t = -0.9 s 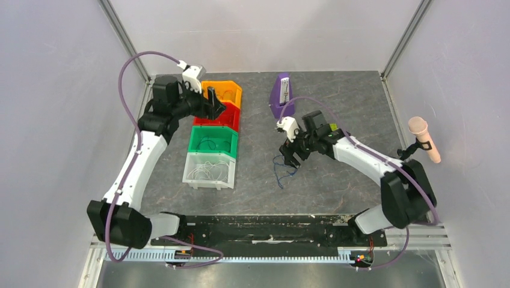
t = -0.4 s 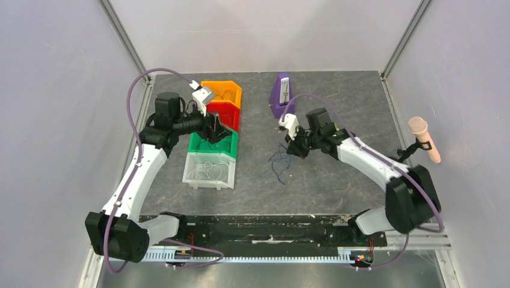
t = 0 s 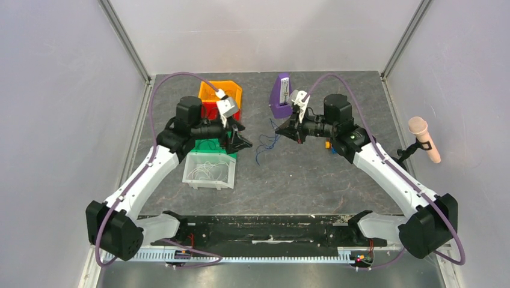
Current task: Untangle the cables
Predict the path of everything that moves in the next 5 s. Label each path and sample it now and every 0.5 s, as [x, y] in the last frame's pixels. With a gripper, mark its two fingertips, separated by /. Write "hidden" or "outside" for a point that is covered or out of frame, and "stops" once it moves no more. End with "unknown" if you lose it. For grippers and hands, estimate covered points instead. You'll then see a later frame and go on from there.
thin blue cable: [268, 142] [261, 121] [255, 121] [255, 122] [253, 124] [253, 127] [256, 127] [245, 124] [224, 134] [217, 141] [216, 142]
robot's left gripper: [246, 129]/[252, 144] [256, 143]/[256, 143] [255, 132]/[255, 132] [261, 122]/[261, 122] [262, 119]/[264, 123] [259, 120]/[261, 127] [262, 116]/[262, 117] [247, 115]/[247, 115] [218, 132]/[218, 132] [216, 145]/[216, 145] [211, 146]/[211, 146]
robot's right gripper: [276, 130]/[276, 130] [272, 109]/[272, 108] [267, 122]/[267, 122] [259, 131]/[259, 130] [259, 129]/[259, 129] [261, 126]/[261, 125] [257, 129]/[257, 129] [259, 137]/[265, 123] [267, 139]/[274, 122] stops

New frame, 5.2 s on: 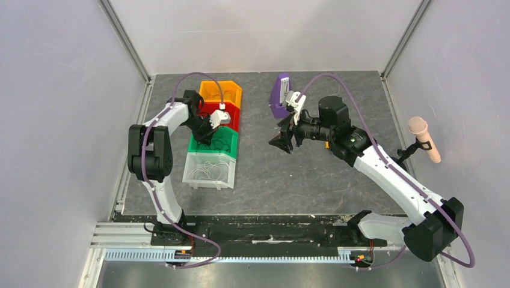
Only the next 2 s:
robot's left gripper: [210, 144]/[210, 144] [207, 135]/[210, 143] [207, 125]/[210, 132] [207, 132]/[211, 135] [195, 114]/[209, 119]
robot's right gripper: [269, 141]/[277, 125] [269, 141]/[277, 125] [270, 141]/[277, 124] [276, 142]/[285, 126] [315, 144]/[335, 134]

